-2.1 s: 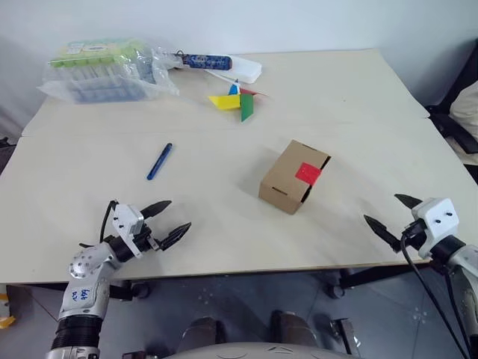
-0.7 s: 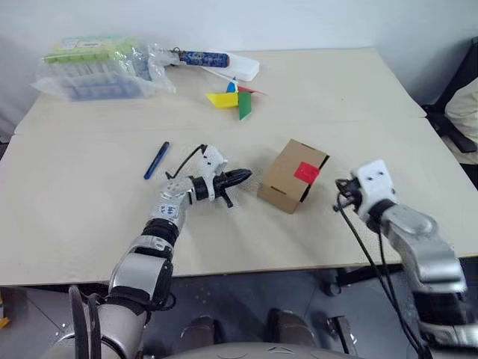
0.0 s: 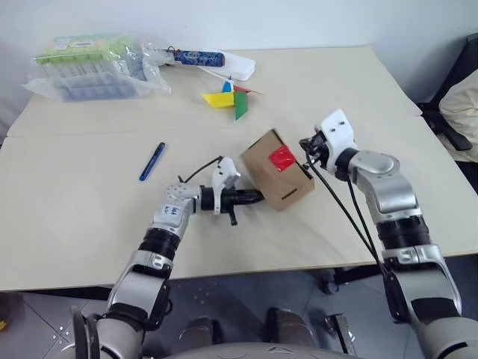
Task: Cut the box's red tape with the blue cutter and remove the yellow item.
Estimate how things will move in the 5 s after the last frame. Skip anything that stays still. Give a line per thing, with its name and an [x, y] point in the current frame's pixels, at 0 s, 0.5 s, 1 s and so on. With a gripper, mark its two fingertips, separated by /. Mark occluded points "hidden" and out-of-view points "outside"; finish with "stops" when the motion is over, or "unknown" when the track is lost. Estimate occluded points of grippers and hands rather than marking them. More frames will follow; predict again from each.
cardboard box with red tape: [277, 170] [279, 177] [283, 175] [286, 177] [296, 178] [294, 176] [291, 174] [287, 182] [286, 188] stops
blue cutter: [152, 162] [150, 162] [150, 162] [150, 162] hidden hidden [164, 156] stops
left gripper: [264, 194]/[264, 197] [281, 205]/[281, 208] [274, 188]/[274, 191] [257, 176]/[257, 178] [235, 144]/[236, 146] [244, 152]/[245, 155] [253, 161]/[254, 164] [248, 168]/[248, 171] [244, 176]/[244, 179] [236, 167]/[238, 172] [196, 127]/[204, 135]
right gripper: [300, 144]/[302, 141] [299, 137]/[301, 134] [313, 115]/[315, 112] [328, 136]/[330, 133] [344, 184]/[346, 181] [328, 193]/[330, 190] [312, 202]/[314, 199] [307, 212]/[308, 209] [310, 222]/[311, 219] [329, 219]/[333, 213] [351, 181]/[366, 159]

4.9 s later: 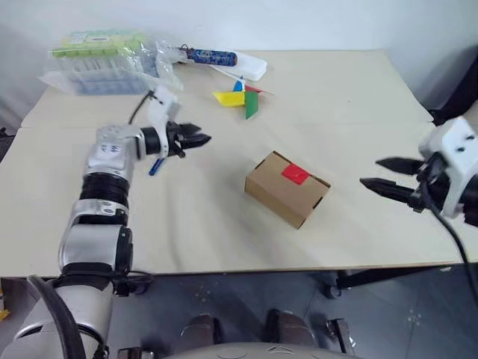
blue cutter: [162, 157] [164, 156] [165, 156] [166, 157] [165, 156] [159, 172] [185, 221] [199, 236] [202, 243] [206, 249] hidden
left gripper: [202, 128]/[211, 138] [173, 123]/[177, 126] [170, 162]/[175, 165] [169, 165]/[173, 168] [160, 166]/[164, 169] [150, 179]/[152, 182] [173, 219]/[173, 224] [186, 232]/[186, 237] [190, 238]/[189, 244] [193, 245]/[193, 250] [194, 246]/[194, 251]
right gripper: [359, 180]/[375, 162] [316, 182]/[332, 147] [313, 182]/[325, 146] [316, 179]/[327, 144] [317, 179]/[329, 143] [315, 180]/[328, 144] [290, 218]/[297, 182] [257, 239]/[260, 214] [246, 248]/[247, 227] [234, 257]/[235, 240] [223, 258]/[224, 244]

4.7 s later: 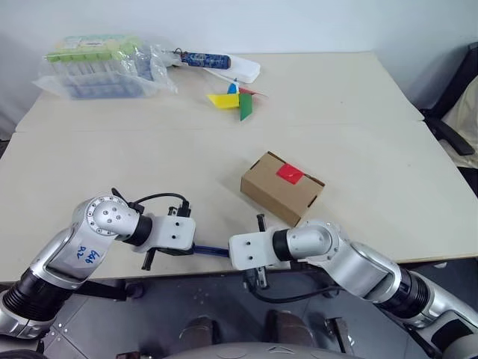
blue cutter: [207, 251] hidden hidden hidden [197, 205] [210, 178] [223, 150] [231, 132] [234, 127] [251, 121] [288, 120]
left gripper: [194, 246]/[193, 251] [194, 246]/[194, 252] [195, 247]/[194, 252] [191, 237]/[191, 242] [186, 205]/[186, 211] [199, 177]/[200, 184] [212, 148]/[214, 157] [218, 129]/[221, 141] [208, 122]/[216, 145] [197, 115]/[212, 146] [213, 130]/[225, 154]
right gripper: [232, 259]/[232, 242] [218, 257]/[218, 245] [204, 255]/[204, 247] [213, 241]/[214, 232] [241, 208]/[246, 188] [237, 179]/[242, 164] [232, 150]/[238, 141] [232, 132]/[237, 126] [239, 127]/[242, 122] [259, 122]/[261, 117] [295, 123]/[297, 118]

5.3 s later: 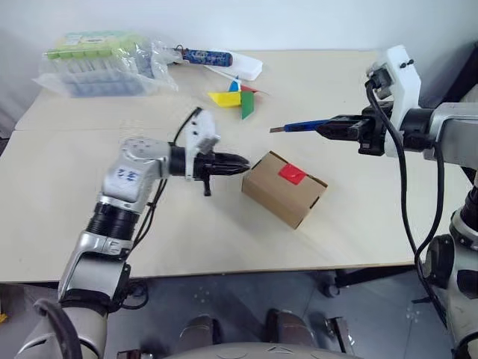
cardboard box with red tape: [285, 189] [285, 189] [285, 189] [285, 189] [285, 189] [285, 189] [286, 190] [289, 191] [292, 192] stops
blue cutter: [308, 126] [311, 140] [308, 150] [311, 150] [312, 151] [313, 157] [311, 156] [315, 159] [320, 162] [332, 166] [338, 174]
left gripper: [249, 161]/[250, 168] [263, 177]/[264, 180] [266, 176]/[266, 179] [267, 176]/[267, 179] [267, 176]/[267, 179] [267, 174]/[267, 177] [269, 174]/[269, 177] [272, 175]/[272, 178] [274, 176]/[274, 179] [279, 176]/[279, 179] [279, 176]/[279, 179]
right gripper: [315, 129]/[317, 125] [314, 144]/[316, 140] [313, 154]/[314, 150] [315, 154]/[317, 150] [317, 155]/[319, 151] [316, 161]/[317, 156] [315, 159]/[317, 155] [321, 162]/[323, 158] [328, 165]/[330, 160] [340, 171]/[341, 166] [350, 183]/[351, 178]

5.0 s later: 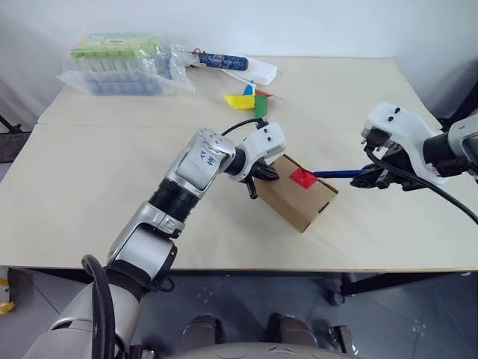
blue cutter: [338, 174] [329, 168] [325, 165] [334, 169] [341, 173] [356, 182] [382, 159] [385, 187] [388, 190] [390, 193] [391, 195]
left gripper: [279, 176]/[279, 179] [273, 174]/[273, 177] [274, 174]/[274, 177] [278, 175]/[278, 178] [278, 175]/[278, 178] [278, 175]/[278, 178] [277, 175]/[277, 178] [279, 176]/[279, 179] [278, 175]/[278, 178] [276, 175]/[276, 178] [267, 177]/[266, 180]
right gripper: [350, 183]/[351, 178] [338, 176]/[339, 171] [335, 173]/[336, 168] [345, 177]/[347, 171] [353, 180]/[355, 175] [367, 189]/[369, 184] [399, 167]/[403, 161] [389, 200]/[393, 196] [376, 184]/[385, 178] [364, 169]/[378, 160] [348, 157]/[356, 150]

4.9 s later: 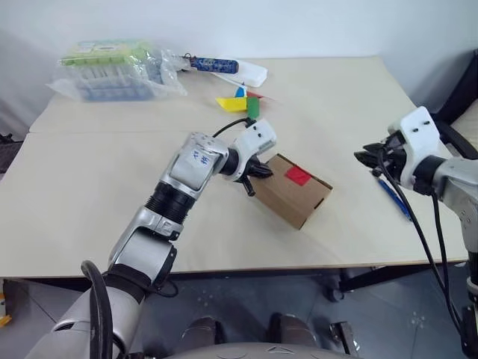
cardboard box with red tape: [291, 191] [290, 191] [288, 195] [283, 200] [281, 199] [280, 199] [282, 199] [284, 199] [286, 200] [291, 202] [293, 203]
left gripper: [273, 173]/[273, 176] [241, 193]/[241, 196] [246, 200]/[246, 203] [255, 196]/[255, 199] [255, 192]/[255, 194] [241, 182]/[241, 185] [260, 172]/[260, 175] [274, 182]/[273, 185] [276, 187]/[274, 190] [276, 191]/[275, 194] [276, 193]/[275, 196]
right gripper: [353, 154]/[363, 147] [326, 170]/[330, 166] [314, 185]/[316, 182] [308, 196]/[308, 193] [305, 199]/[307, 196] [327, 185]/[328, 182] [316, 183]/[339, 167] [302, 193]/[331, 179] [307, 204]/[337, 191] [318, 227]/[337, 200] [331, 223]/[352, 194]

